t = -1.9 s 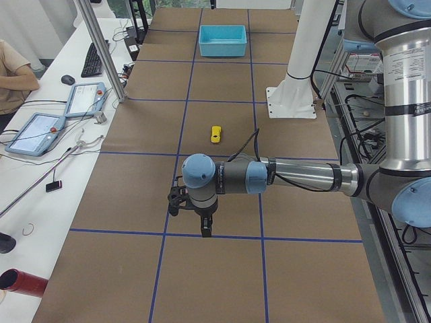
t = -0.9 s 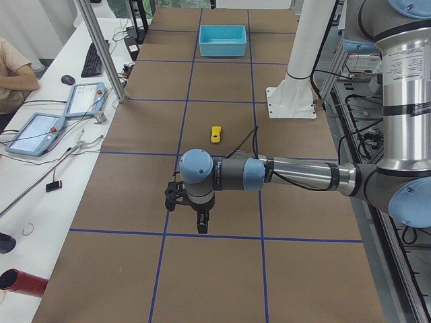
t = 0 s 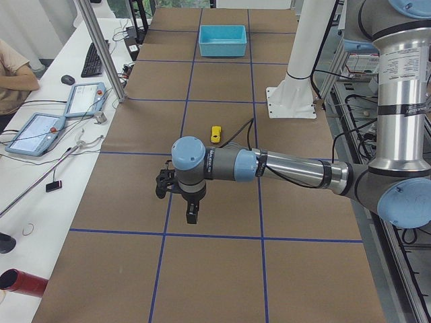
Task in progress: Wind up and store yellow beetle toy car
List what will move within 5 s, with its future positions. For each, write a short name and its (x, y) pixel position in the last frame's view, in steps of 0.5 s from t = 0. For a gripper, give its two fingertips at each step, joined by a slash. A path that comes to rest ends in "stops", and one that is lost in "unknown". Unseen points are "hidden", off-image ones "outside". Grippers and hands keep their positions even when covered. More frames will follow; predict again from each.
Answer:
robot's left gripper: (195, 220)/(198, 196) (187, 213)/(192, 190) (176, 182)/(187, 164) (180, 138)/(194, 126) (207, 110)/(224, 104) (234, 104)/(251, 100) (228, 107)/(244, 107) (223, 112)/(239, 112) (216, 116)/(232, 118) (207, 118)/(223, 121) (205, 116)/(221, 119)

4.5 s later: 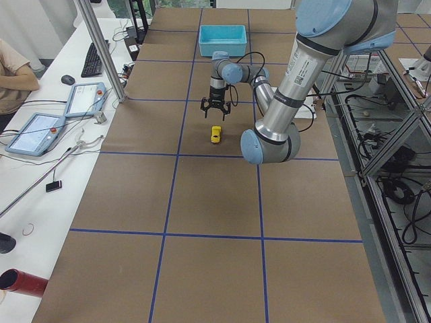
robot's left gripper: (207, 118)/(223, 121) (205, 116)/(221, 119) (206, 118)/(222, 120) (208, 123)/(224, 125) (212, 125)/(227, 127) (210, 127)/(225, 129) (208, 127)/(223, 129) (209, 128)/(223, 129) (211, 128)/(225, 129) (211, 129)/(223, 130) (213, 130)/(221, 130)

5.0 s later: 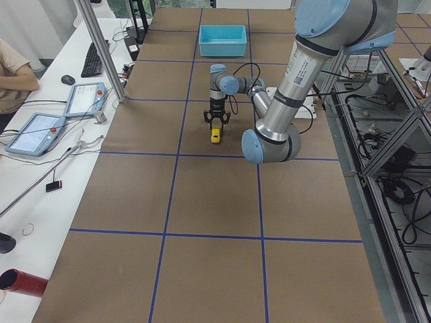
yellow beetle toy car: (215, 134) (211, 130) (211, 131) (211, 132) (211, 134) (213, 142) (212, 145) (211, 148) (210, 151) stops
robot's left gripper: (213, 130)/(221, 130) (207, 125)/(216, 126) (207, 121)/(216, 122) (208, 122)/(217, 123) (208, 129)/(217, 130) (209, 136)/(218, 137) (207, 141)/(217, 142) (207, 144)/(216, 145) stops

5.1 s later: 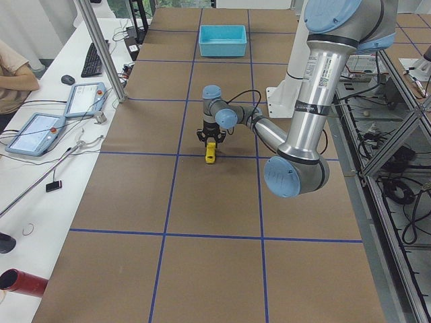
yellow beetle toy car: (210, 153) (210, 153) (210, 154) (211, 155) (211, 156) (211, 158) (212, 160) (212, 161) (213, 162) stops
robot's left gripper: (207, 146)/(216, 147) (207, 147)/(216, 148) (206, 147)/(216, 147) (207, 147)/(216, 148) (207, 150)/(217, 151) (208, 152)/(217, 153) (209, 154)/(218, 155) (209, 155)/(218, 156) (209, 156)/(218, 157) stops

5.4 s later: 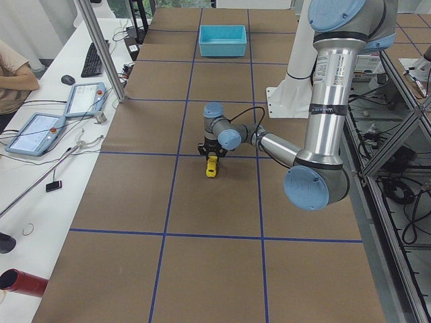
yellow beetle toy car: (211, 166) (213, 169) (214, 157) (218, 130) (224, 99) (225, 92) (226, 84) (227, 81) stops
robot's left gripper: (208, 160)/(218, 162) (209, 162)/(219, 163) (205, 161)/(220, 163) (200, 161)/(217, 163) (195, 167)/(213, 166) (187, 178)/(205, 170) (181, 199)/(197, 186) (188, 222)/(199, 202) (204, 235)/(207, 211) (209, 242)/(210, 216) (211, 245)/(211, 220)
robot's right gripper: (215, 4)/outside (215, 5)/outside (215, 5)/outside (215, 5)/outside (215, 5)/outside (215, 4)/outside (214, 4)/outside (210, 1)/outside (215, 11)/(208, 6) (226, 33)/(215, 29) (228, 53)/(214, 51)

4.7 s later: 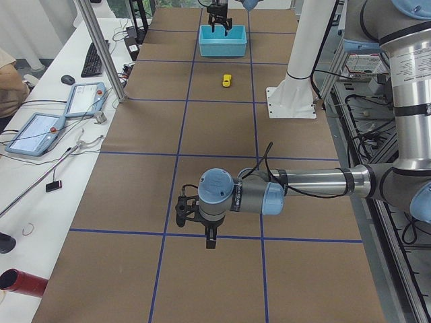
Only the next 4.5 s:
yellow beetle toy car: (227, 81) (227, 81) (227, 81) (227, 81) (227, 81) (227, 81) (227, 81) (227, 81) (222, 70) (217, 60)
robot's right gripper: (228, 43)/(216, 40) (228, 62)/(215, 60) (235, 72)/(221, 70) (236, 74)/(223, 73) (234, 76)/(220, 74) (234, 78)/(220, 76) (234, 80)/(221, 78) (233, 81)/(224, 80) (229, 78)/(223, 76) (221, 54)/(214, 52)

